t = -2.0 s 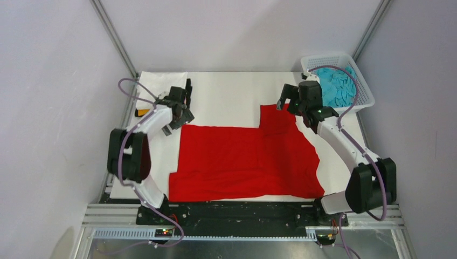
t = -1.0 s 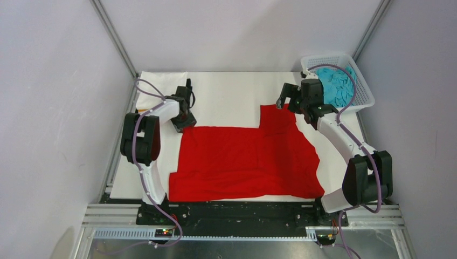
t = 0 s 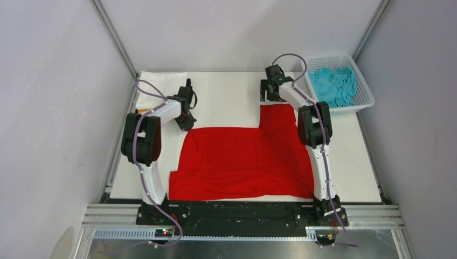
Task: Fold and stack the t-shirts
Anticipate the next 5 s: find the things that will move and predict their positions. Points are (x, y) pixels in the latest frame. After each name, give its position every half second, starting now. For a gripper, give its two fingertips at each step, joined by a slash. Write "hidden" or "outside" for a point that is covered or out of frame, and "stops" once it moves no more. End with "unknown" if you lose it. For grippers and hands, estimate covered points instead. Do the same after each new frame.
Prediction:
robot's left gripper: (189, 130)/(189, 130) (189, 130)/(189, 130) (188, 130)/(188, 130) (189, 119)/(189, 119) (187, 130)/(187, 130) (187, 135)/(187, 135) (184, 140)/(184, 140) (184, 148)/(185, 148) (167, 166)/(186, 156) (188, 147)/(206, 139) (191, 163)/(210, 156)
robot's right gripper: (266, 101)/(282, 101) (270, 106)/(281, 107) (275, 109)/(275, 109) (276, 97)/(276, 97) (279, 107)/(279, 107) (283, 127)/(283, 127) (289, 137)/(289, 137) (287, 150)/(287, 150) (274, 185)/(294, 180) (271, 165)/(292, 166) (273, 162)/(292, 170)

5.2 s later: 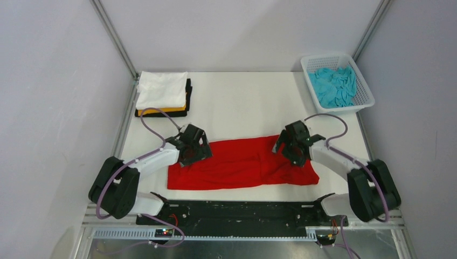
red t-shirt: (243, 163) (242, 146) (241, 142) (241, 145) (241, 145) (241, 145) (241, 145) (241, 145) (242, 143) (244, 130) (243, 125)
robot's left gripper: (192, 163)/(210, 156) (203, 168)/(222, 161) (229, 180)/(248, 176) (223, 190)/(244, 188) (196, 179)/(216, 174) (197, 186)/(213, 185) (211, 186)/(211, 186) (211, 187)/(211, 187) (214, 179)/(214, 179) (219, 143)/(219, 143) (221, 126)/(221, 126)
robot's right gripper: (274, 154)/(291, 163) (261, 109)/(276, 117) (241, 92)/(255, 98) (239, 93)/(253, 96) (246, 97)/(264, 94) (242, 188)/(256, 176) (246, 210)/(254, 203) (247, 206)/(248, 204) (248, 195)/(248, 195) (254, 160)/(254, 160) (256, 144)/(256, 144)

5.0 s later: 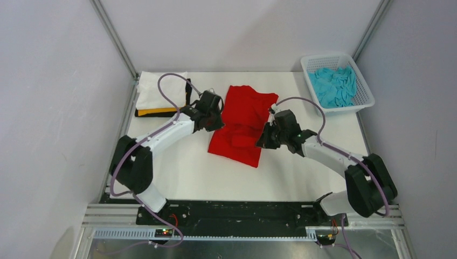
red t-shirt: (243, 125) (243, 125) (244, 124) (244, 124) (244, 124) (245, 125) (245, 141) (246, 151) (248, 145) (249, 141) (251, 138)
robot's left gripper: (222, 126)/(222, 126) (221, 125)/(223, 124) (207, 112)/(225, 107) (196, 157)/(213, 151) (210, 155)/(215, 152) (216, 151)/(216, 151) (205, 168)/(205, 168) (205, 158)/(205, 158) (221, 130)/(221, 130) (232, 111)/(232, 111) (239, 111)/(239, 111)
robot's right gripper: (256, 145)/(256, 145) (257, 138)/(257, 138) (254, 122)/(270, 125) (250, 160)/(267, 157) (251, 164)/(263, 163) (254, 163)/(254, 163) (251, 180)/(251, 180) (255, 187)/(255, 187) (271, 163)/(271, 163) (276, 140)/(276, 140) (279, 136)/(279, 136)

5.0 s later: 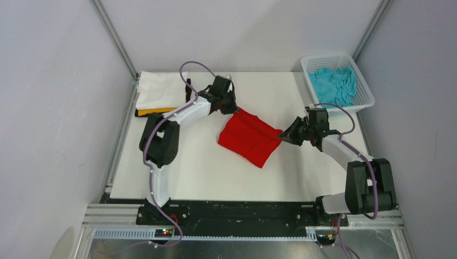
red t-shirt: (251, 138) (251, 138) (251, 138) (250, 135) (248, 136) (247, 136) (247, 136) (247, 135) (248, 135) (250, 135) (234, 123)
robot's left gripper: (238, 111)/(238, 111) (229, 109)/(245, 105) (236, 123)/(253, 121) (231, 135)/(247, 131) (226, 136)/(243, 132) (230, 116)/(246, 111) (224, 118)/(240, 112) (213, 111)/(230, 106) (210, 139)/(227, 133) (229, 133)/(236, 131) (224, 124)/(224, 124)
robot's right gripper: (279, 137)/(279, 137) (276, 125)/(288, 135) (256, 126)/(267, 133) (256, 120)/(267, 129) (257, 116)/(270, 122) (253, 139)/(264, 145) (254, 142)/(266, 148) (275, 137)/(290, 143) (278, 144)/(293, 152) (280, 146)/(295, 153) (283, 147)/(298, 153)

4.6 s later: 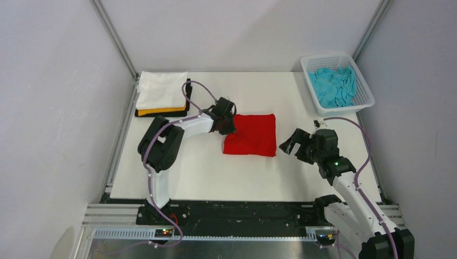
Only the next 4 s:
red t-shirt: (250, 134) (227, 117) (186, 89) (177, 79) (173, 72) (172, 77) (169, 82) (167, 87) (166, 89)
robot's left gripper: (234, 132)/(235, 132) (212, 107)/(212, 107) (177, 77)/(177, 77) (169, 66)/(169, 66) (165, 57)/(165, 57) (165, 63)/(165, 63) (155, 68)/(155, 68) (133, 75)/(152, 75) (142, 76)/(163, 68)
robot's right gripper: (281, 146)/(296, 153) (283, 148)/(300, 154) (285, 148)/(302, 155) stops

